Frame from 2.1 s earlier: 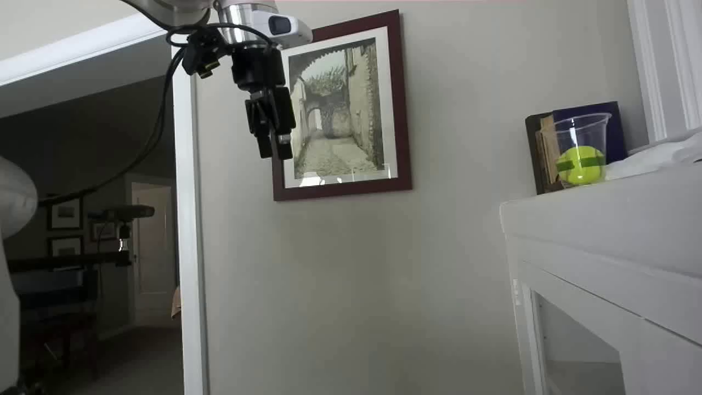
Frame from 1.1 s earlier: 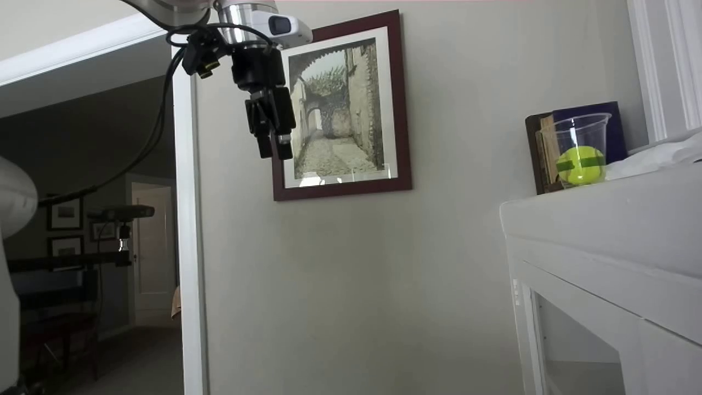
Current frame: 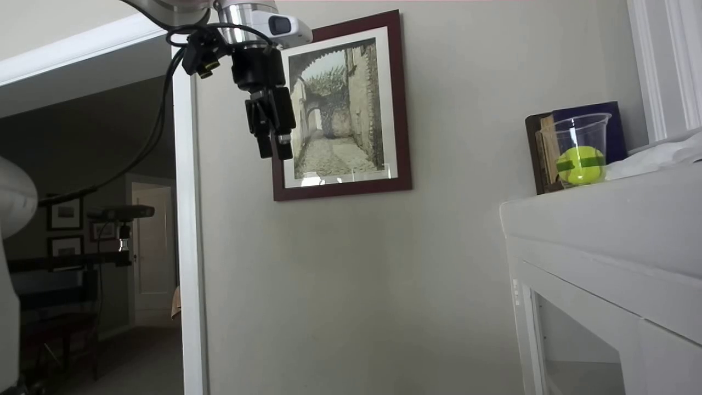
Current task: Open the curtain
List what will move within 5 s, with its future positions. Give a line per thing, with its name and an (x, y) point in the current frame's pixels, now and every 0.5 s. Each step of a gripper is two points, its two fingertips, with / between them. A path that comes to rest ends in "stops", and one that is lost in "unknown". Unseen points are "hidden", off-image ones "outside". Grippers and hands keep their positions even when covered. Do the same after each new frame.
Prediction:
gripper: (286, 159)/(270, 158) (286, 159)/(270, 158) (290, 155)/(274, 155) (342, 89)/(323, 104) outside/(397, 32) outside outside outside outside outside outside

